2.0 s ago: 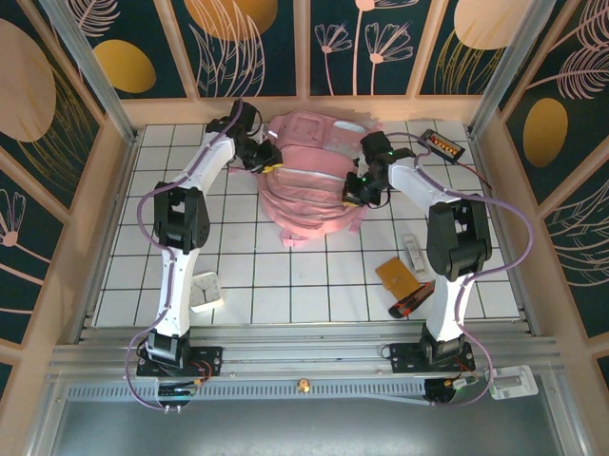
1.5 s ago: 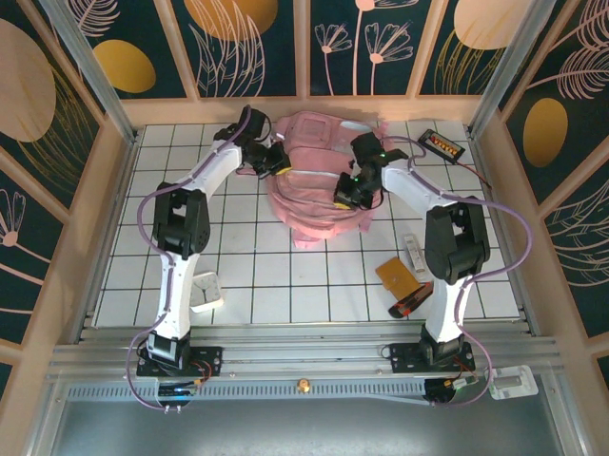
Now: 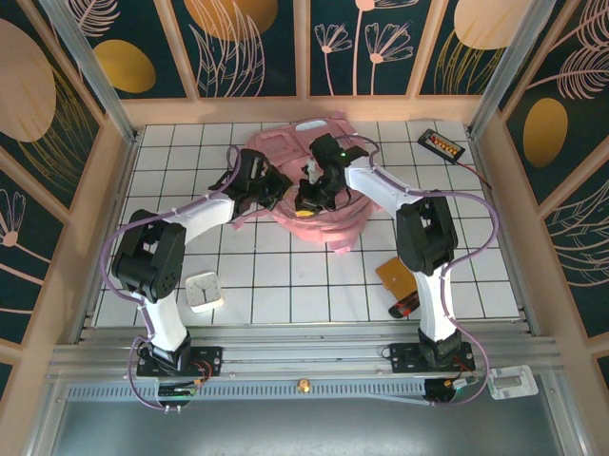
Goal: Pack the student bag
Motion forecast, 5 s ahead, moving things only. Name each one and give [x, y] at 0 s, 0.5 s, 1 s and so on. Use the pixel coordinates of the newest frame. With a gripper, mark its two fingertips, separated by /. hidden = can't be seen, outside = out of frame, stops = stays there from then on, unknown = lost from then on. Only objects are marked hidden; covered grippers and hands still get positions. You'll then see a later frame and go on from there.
pink backpack: [312, 180] [307, 181] [305, 181] [305, 181] [303, 181] stops
small white rectangular box: hidden hidden hidden [415, 256] [415, 256] [415, 256] [415, 256] [415, 256] [415, 256] [413, 256] [409, 244]
robot's left gripper: [291, 186]/[291, 186] [283, 184]/[283, 183] [260, 184]/[282, 166] [277, 167]/[308, 170] [279, 169]/[307, 174] [298, 173]/[324, 185] [306, 169]/[314, 173] [300, 167]/[301, 167] stops
robot's right gripper: [297, 213]/[297, 213] [281, 204]/[291, 211] [340, 176]/[352, 188] [338, 174]/[350, 186] [336, 163]/[344, 173] [333, 161]/[334, 162] [332, 156]/[332, 157] [380, 168]/[400, 184] [401, 240]/[428, 248] [399, 244]/[423, 248] [408, 238]/[419, 241]

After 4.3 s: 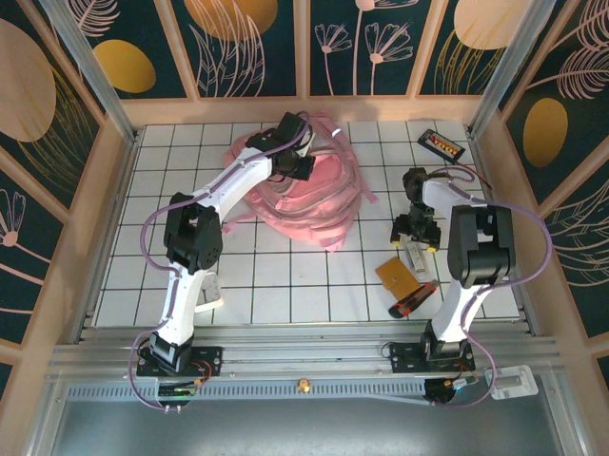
pink backpack: [299, 181] [299, 181] [299, 181] [298, 182] [296, 184] [294, 185] [287, 188] stops
small white rectangular box: [415, 256] [410, 256] [407, 227] [388, 204] [359, 185] [329, 165] [320, 169] [319, 175] [319, 177] [312, 178] [308, 179]
robot's right gripper: [400, 245]/[426, 249] [402, 242]/[418, 245] [411, 216]/[422, 221] [375, 174]/[382, 183] [336, 142]/[340, 152] [329, 145]/[334, 155] [316, 149]/[323, 162] [317, 165]/[327, 180] [330, 170]/[339, 182] [334, 165]/[337, 169] [315, 168]/[322, 177]

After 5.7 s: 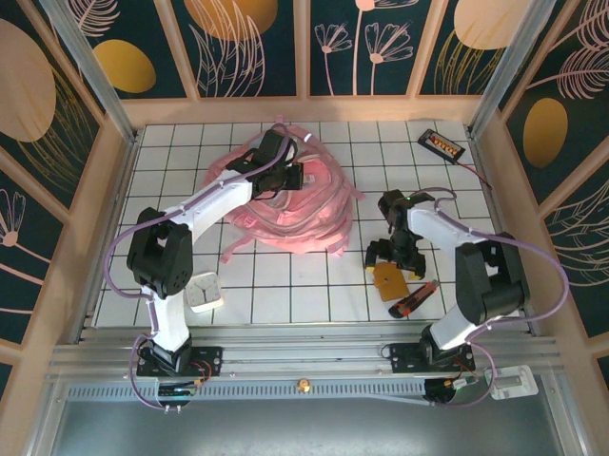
pink backpack: [285, 191] [285, 191] [285, 191] [285, 191] [285, 191] [285, 192] [285, 194] [285, 194] [285, 194] [277, 196] [269, 199]
orange wallet: [390, 280] [390, 280] [383, 257] [374, 218] [375, 209] [376, 211] [376, 212] [373, 213] [365, 191] [344, 187] [323, 186]
robot's left gripper: [297, 176]/[298, 176] [296, 177]/[297, 177] [296, 175]/[297, 175] [297, 174]/[298, 174] [297, 175]/[298, 175] [295, 177]/[297, 177] [294, 180]/[295, 180] [294, 180]/[295, 180] [294, 177]/[295, 177] [291, 175]/[292, 175] [282, 178]/[284, 178]
robot's right gripper: [374, 271]/[408, 278] [370, 272]/[403, 274] [371, 249]/[395, 256] [347, 172]/[363, 188] [360, 187]/[387, 202] [370, 198]/[394, 218] [371, 198]/[391, 216] [373, 202]/[388, 215] [369, 175]/[382, 192] [312, 155]/[326, 171] [300, 159]/[317, 176]

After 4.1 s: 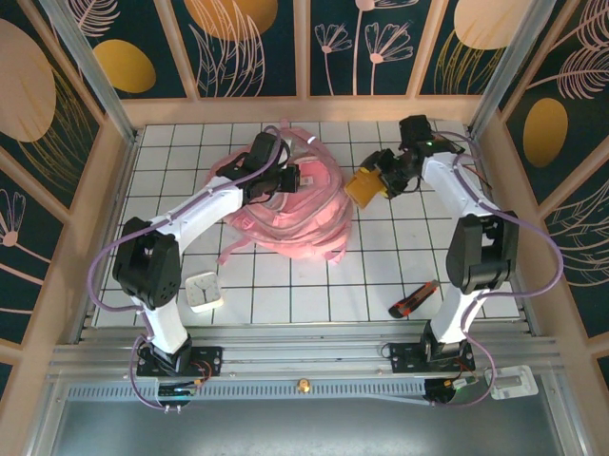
pink backpack: [285, 194] [276, 196] [268, 199] [262, 200] [258, 200] stops
orange wallet: [364, 187] [342, 186] [320, 186] [303, 186] [298, 189] [297, 192] [294, 192] [294, 191] [300, 189] [296, 184] [286, 176]
robot's left gripper: [294, 177]/[296, 177] [288, 175]/[289, 175] [282, 178]/[283, 178] [276, 183]/[278, 183] [271, 179]/[272, 179] [269, 180]/[270, 180] [271, 180]/[272, 180] [272, 182]/[273, 182] [273, 181]/[275, 181] [274, 182]/[275, 182] [274, 177]/[275, 177]
robot's right gripper: [363, 172]/[377, 189] [308, 155]/[322, 170] [300, 159]/[316, 176] [298, 176]/[310, 185] [282, 178]/[307, 195] [284, 181]/[300, 195] [282, 186]/[289, 191] [292, 184]/[310, 199] [313, 190]/[324, 199] [301, 192]/[304, 194] [281, 179]/[283, 180]

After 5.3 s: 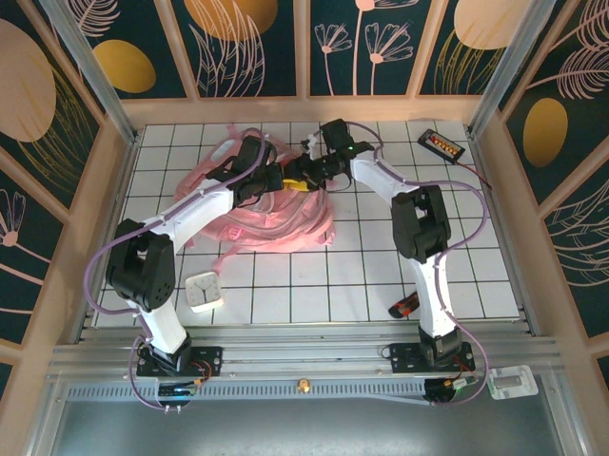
robot's left gripper: [275, 176]/[276, 176] [266, 173]/[291, 168] [223, 219]/[242, 203] [238, 211]/[253, 197] [241, 221]/[253, 209] [239, 228]/[250, 217] [239, 229]/[249, 219] [238, 233]/[248, 222] [243, 241]/[250, 231] [249, 231]/[249, 231] [243, 223]/[243, 223]
robot's right gripper: [281, 181]/[289, 186] [309, 167]/[326, 179] [288, 168]/[306, 173] [296, 181]/[325, 187] [285, 193]/[310, 192] [278, 235]/[294, 230] [270, 235]/[282, 231] [276, 231]/[276, 231] [268, 232]/[268, 232] [285, 228]/[285, 228] [311, 211]/[311, 211]

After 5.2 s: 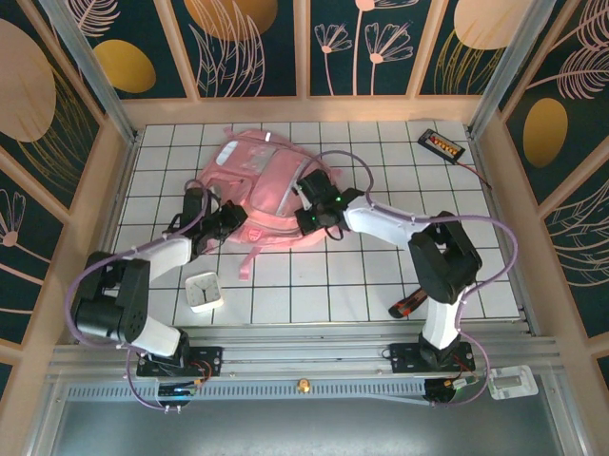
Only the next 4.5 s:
pink backpack: [264, 192] [286, 201] [299, 206] [300, 205] [301, 204] [298, 203] [297, 195] [290, 188] [285, 188] [285, 190]
robot's left gripper: [245, 214]/[245, 214] [233, 189]/[243, 180] [258, 207]/[267, 197] [265, 208]/[266, 208] [267, 208]/[267, 208] [265, 204]/[265, 204] [265, 199]/[265, 199] [260, 193]/[260, 193] [237, 207]/[257, 199] [243, 221]/[266, 211]
robot's right gripper: [305, 221]/[305, 221] [270, 239]/[270, 239] [274, 240]/[274, 240] [274, 240]/[274, 240] [302, 240]/[302, 240] [347, 226]/[347, 225] [353, 197]/[353, 197] [341, 169]/[341, 168] [328, 190]/[328, 190] [338, 184]/[358, 161]

